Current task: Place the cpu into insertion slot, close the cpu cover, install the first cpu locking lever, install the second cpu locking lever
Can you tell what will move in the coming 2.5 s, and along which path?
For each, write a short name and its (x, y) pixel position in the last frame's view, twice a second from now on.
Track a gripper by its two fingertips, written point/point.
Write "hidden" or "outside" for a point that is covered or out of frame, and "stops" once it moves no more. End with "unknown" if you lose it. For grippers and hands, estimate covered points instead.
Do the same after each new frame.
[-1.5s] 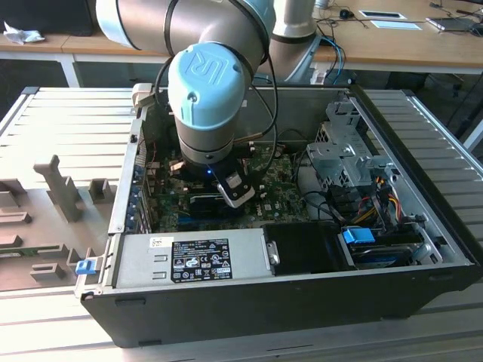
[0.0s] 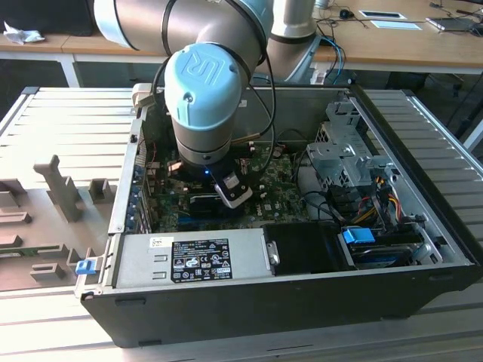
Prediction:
gripper: (208, 192)/(207, 192) (208, 192)/(207, 192) (208, 193)/(207, 193) (208, 190)/(207, 190) (207, 185)/(207, 185) (207, 180)/(207, 180)

